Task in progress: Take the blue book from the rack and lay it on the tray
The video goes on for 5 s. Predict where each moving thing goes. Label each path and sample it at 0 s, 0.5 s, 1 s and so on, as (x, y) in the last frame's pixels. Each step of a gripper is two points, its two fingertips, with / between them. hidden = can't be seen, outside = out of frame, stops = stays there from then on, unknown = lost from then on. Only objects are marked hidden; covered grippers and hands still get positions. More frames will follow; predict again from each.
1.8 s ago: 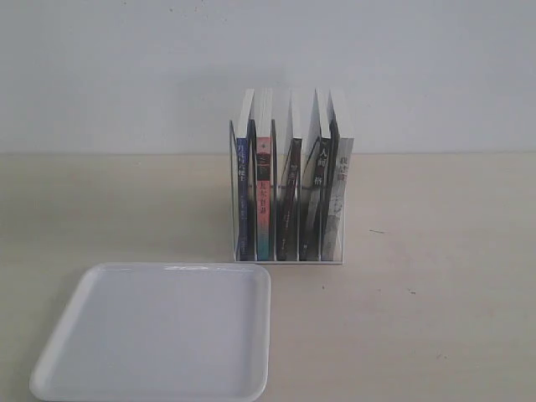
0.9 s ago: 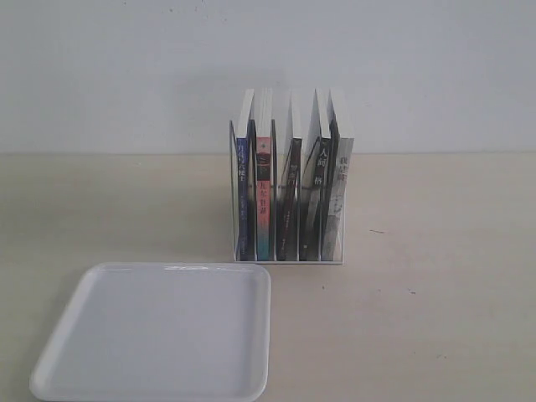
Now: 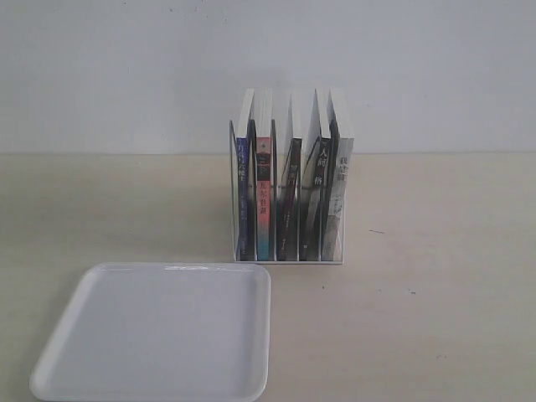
grey and white book: (338, 177) (338, 177) (338, 177) (338, 177) (338, 177) (340, 176) (343, 170) (350, 143) (357, 122) (350, 148) (351, 177)
black robot gripper: outside (478, 162)/(486, 163) (406, 106)/(413, 107) (343, 97)/(364, 97) (326, 120)/(360, 118) (335, 128)/(360, 125) (340, 121)/(356, 119) (347, 91)/(367, 86) (356, 67)/(379, 60) (347, 95)/(369, 89) (338, 102)/(363, 101)

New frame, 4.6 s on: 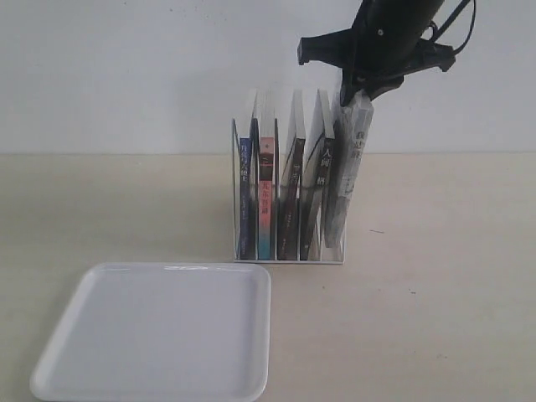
grey and white book: (347, 157) (352, 182) stops
dark brown book: (291, 179) (291, 179) (291, 179) (291, 179) (291, 179) (291, 179) (291, 179) (291, 179) (295, 173) (298, 144) (293, 152)
black robot gripper: (343, 106)/(364, 100) (337, 101)/(363, 101) (339, 94)/(365, 94) (297, 83)/(323, 83) (281, 90)/(307, 90) (282, 109)/(307, 108) (283, 123)/(308, 122) (285, 133)/(307, 131) (292, 131)/(304, 127) (298, 97)/(311, 93) (292, 107)/(304, 103)

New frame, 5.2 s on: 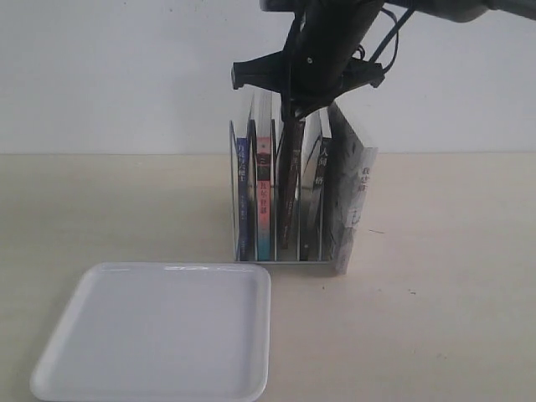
dark brown book: (290, 166) (291, 173) (291, 174) (292, 176) (292, 178) (295, 178) (295, 178) (296, 178) (298, 178) stops
black robot gripper: (286, 122)/(298, 119) (283, 126)/(296, 124) (262, 125)/(281, 122) (241, 123)/(266, 120) (219, 121)/(251, 118) (225, 130)/(253, 128) (233, 130)/(255, 129) (233, 131)/(257, 130) (231, 133)/(258, 131) (231, 134)/(259, 132) (233, 142)/(261, 140)

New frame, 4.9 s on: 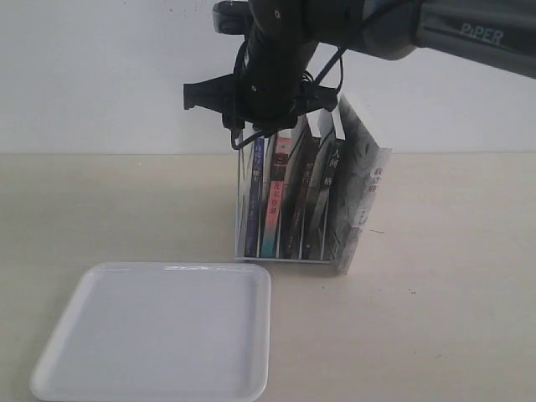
blue book: (256, 175) (247, 177) (247, 171) (244, 126) (221, 72) (183, 68) (179, 144) (214, 236) (215, 276) (206, 290) (195, 302)
black robot gripper: (235, 138)/(264, 137) (227, 152)/(252, 150) (239, 140)/(252, 138) (245, 95)/(260, 91) outside outside (151, 84)/(178, 75) (184, 168)/(205, 162) (177, 225)/(196, 219) (162, 251)/(181, 244) (145, 273)/(162, 264)

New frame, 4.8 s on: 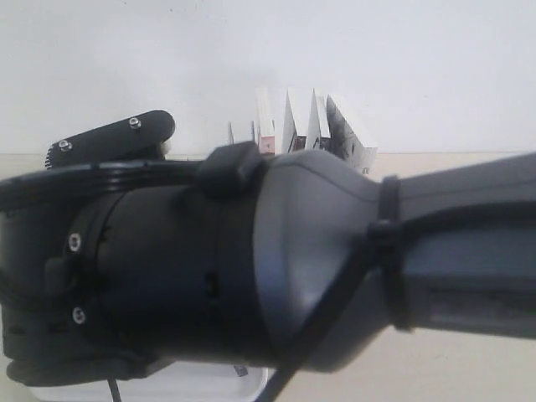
blue book: (200, 298) (184, 310) (163, 324) (152, 332) (150, 334) stops
black robot gripper: (152, 265)/(170, 257) (130, 289)/(145, 279) (102, 317)/(115, 305) (88, 330)/(103, 306) outside outside outside outside (267, 339)/(275, 324) (457, 299)/(472, 271) outside

